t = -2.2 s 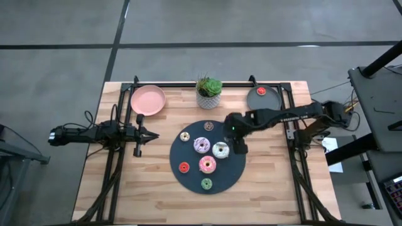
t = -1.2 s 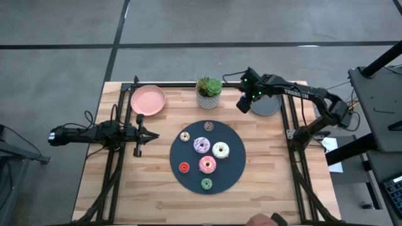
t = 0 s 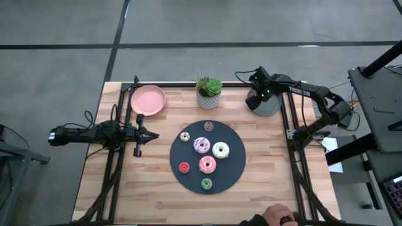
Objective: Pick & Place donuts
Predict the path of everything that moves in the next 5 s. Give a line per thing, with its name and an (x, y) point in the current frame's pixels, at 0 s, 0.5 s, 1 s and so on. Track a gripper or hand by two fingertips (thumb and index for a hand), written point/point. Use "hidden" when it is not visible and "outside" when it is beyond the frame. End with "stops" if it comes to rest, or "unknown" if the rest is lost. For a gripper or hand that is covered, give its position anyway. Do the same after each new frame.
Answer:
human hand: (281, 225)/(294, 218) (288, 225)/(301, 221) (293, 225)/(306, 223) (294, 225)/(306, 224) (295, 225)/(306, 225) (294, 225)/(305, 225) outside outside outside outside outside
robot's right gripper: (253, 103)/(258, 100) (258, 104)/(263, 101) (260, 105)/(266, 103) (263, 110)/(268, 107) (263, 110)/(268, 108) (262, 110)/(267, 108) (263, 109)/(269, 107) (267, 111)/(273, 109) (273, 111)/(279, 109) stops

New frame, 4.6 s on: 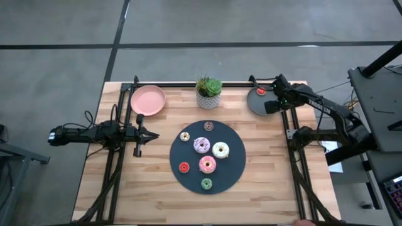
robot's right gripper: (276, 108)/(282, 107) (273, 108)/(279, 107) (271, 108)/(277, 107) (270, 107)/(276, 106) (268, 108)/(274, 107) (268, 108)/(274, 107) (267, 108)/(275, 106) (264, 108)/(272, 106) (267, 109)/(273, 108) (261, 111)/(261, 111) (249, 111)/(249, 111)

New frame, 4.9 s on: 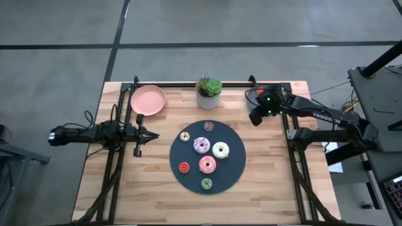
robot's right gripper: (252, 110)/(252, 110) (237, 113)/(237, 113) (225, 118)/(225, 118) (213, 121)/(213, 121) (209, 123)/(209, 123) (210, 125)/(210, 125) (210, 126)/(210, 124) (209, 127)/(210, 121) (207, 128)/(207, 120) (208, 131)/(208, 123) (208, 132)/(208, 121)

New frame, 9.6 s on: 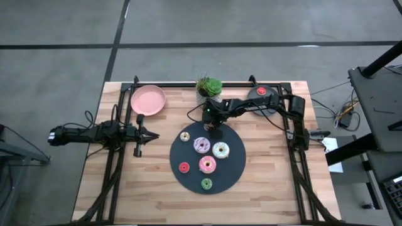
small brown donut: (209, 126) (210, 122) (212, 119) hidden hidden hidden hidden hidden hidden hidden hidden
robot's right gripper: (208, 130)/(208, 123) (207, 129)/(207, 122) (211, 123)/(212, 116) (217, 117)/(218, 110) (234, 116)/(236, 109) (243, 110)/(247, 105) (249, 104)/(254, 99) (257, 102)/(263, 98) (260, 102)/(266, 98) stops

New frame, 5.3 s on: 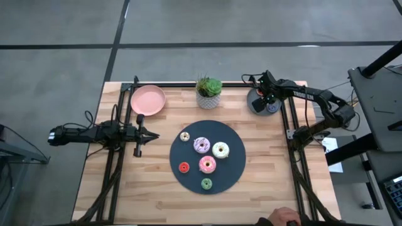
robot's right gripper: (260, 104)/(266, 100) (258, 108)/(264, 104) (261, 110)/(266, 106) (259, 109)/(265, 106) (258, 107)/(264, 104) (263, 106)/(269, 103) (267, 104)/(274, 102) (273, 100)/(280, 99) (278, 99)/(285, 99) stops

